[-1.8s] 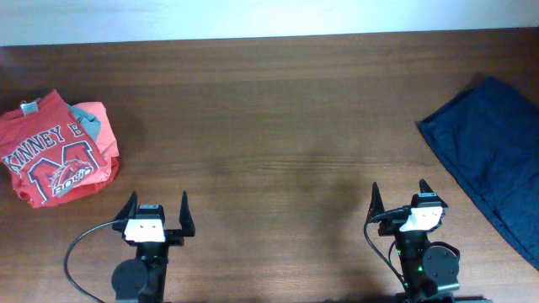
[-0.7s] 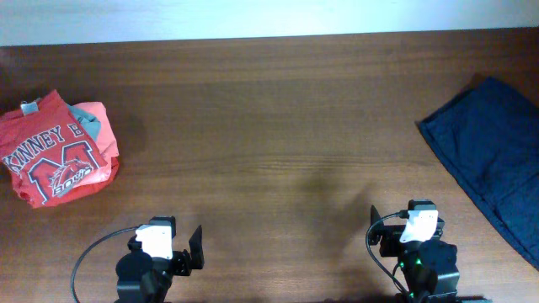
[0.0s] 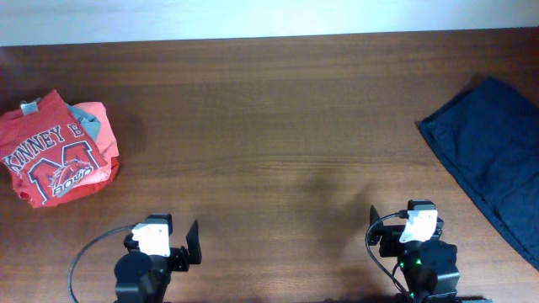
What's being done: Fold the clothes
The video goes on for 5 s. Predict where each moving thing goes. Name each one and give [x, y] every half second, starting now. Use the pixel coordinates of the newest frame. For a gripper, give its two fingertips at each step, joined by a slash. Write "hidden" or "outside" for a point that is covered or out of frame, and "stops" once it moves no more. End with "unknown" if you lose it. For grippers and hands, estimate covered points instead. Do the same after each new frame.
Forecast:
navy blue shorts: [500, 165] [500, 165] [500, 165] [500, 165] [500, 165] [500, 165] [500, 164] [465, 157] [378, 149] [340, 159] [339, 160]
robot's left gripper: [154, 221]/[196, 222] [143, 199]/[189, 200] [136, 168]/[184, 168] [145, 160]/[189, 158] [144, 160]/[189, 157] [144, 160]/[189, 157] [144, 160]/[189, 157] [144, 158]/[189, 156] [144, 153]/[188, 151] [143, 150]/[188, 148] [207, 139]/[243, 145]
robot's right gripper: [372, 208]/[414, 206] [382, 194]/[428, 193] [396, 171]/[447, 172] [441, 150]/[489, 164] [460, 175]/[499, 195] [432, 151]/[470, 161] [427, 153]/[458, 159] [438, 154]/[439, 155] [308, 173]/[309, 172] [278, 186]/[289, 173] [340, 149]/[367, 140]

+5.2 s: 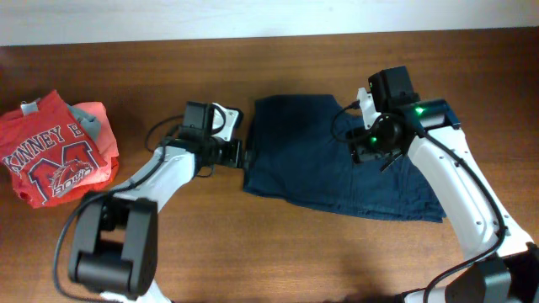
navy blue shorts: [339, 160] [341, 162] [321, 162] [289, 159] [289, 159] [290, 159] [298, 158] [301, 152] [280, 149] [265, 149] [262, 151]
robot's left gripper: [227, 145]/[259, 151] [262, 150]/[279, 153] [237, 156]/[237, 156] [218, 156]/[218, 156] [217, 157]/[218, 157] [217, 157]/[217, 157] [207, 164]/[232, 156] [218, 165]/[219, 165] [222, 169]/[222, 169] stops
robot's right gripper: [352, 150]/[380, 143] [354, 151]/[382, 145] [387, 148]/[420, 149] [390, 171]/[418, 178] [374, 186]/[398, 193] [371, 187]/[381, 191] [382, 183]/[383, 183] [392, 158]/[393, 158] [335, 130]/[336, 130] [274, 148]/[275, 147] [249, 161]/[249, 161]

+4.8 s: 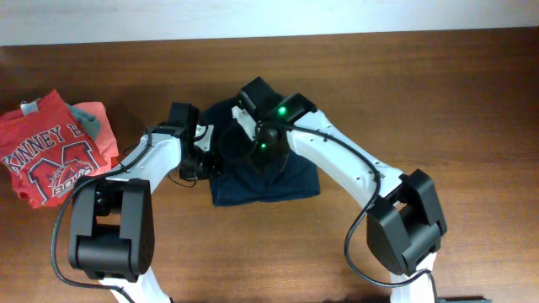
navy blue shorts: [263, 151] [261, 150] [260, 150] [259, 150] [261, 150] [245, 146] [159, 118] [57, 87] [47, 104] [37, 120] [32, 140]
robot's left gripper: [221, 172]/[221, 172] [220, 172]/[220, 172] [210, 175]/[234, 171] [194, 152]/[229, 147] [208, 159]/[239, 154] [228, 158]/[228, 158] [138, 87]/[138, 87] [44, 88]/[45, 87] [41, 93]/[41, 92] [13, 120]/[13, 120] outside/[4, 133]
robot's right gripper: [256, 158]/[256, 158] [231, 173]/[242, 163] [248, 172]/[261, 160] [301, 144]/[317, 137] [302, 147]/[318, 140] [310, 148]/[325, 142] [347, 147]/[362, 142] stops

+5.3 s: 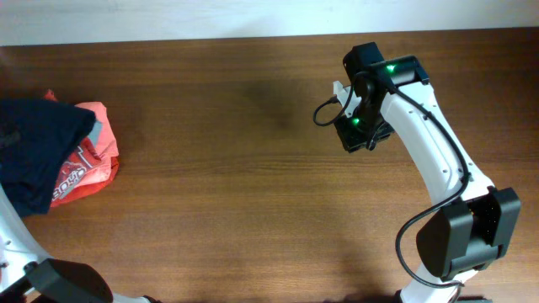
robot's left gripper: outside/[6, 131] [9, 127]/[35, 115] [158, 79]/[201, 88] [161, 111]/[204, 118] [140, 161]/[190, 169] [134, 186]/[186, 194] stops
robot's right gripper: [347, 148]/[362, 142] [340, 141]/[355, 135] [348, 104]/[386, 103] [380, 112]/[427, 107] [390, 190]/[440, 185] [392, 202]/[441, 197] [389, 215]/[438, 207] [377, 180]/[425, 171] [367, 188]/[410, 179] stops

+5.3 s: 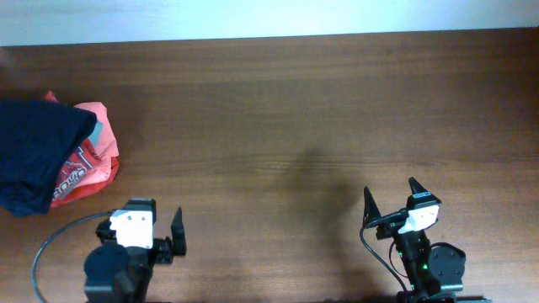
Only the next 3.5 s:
robot's left gripper: [130, 208]/[179, 210] [131, 187]/[179, 186] [134, 194]/[181, 193] stops

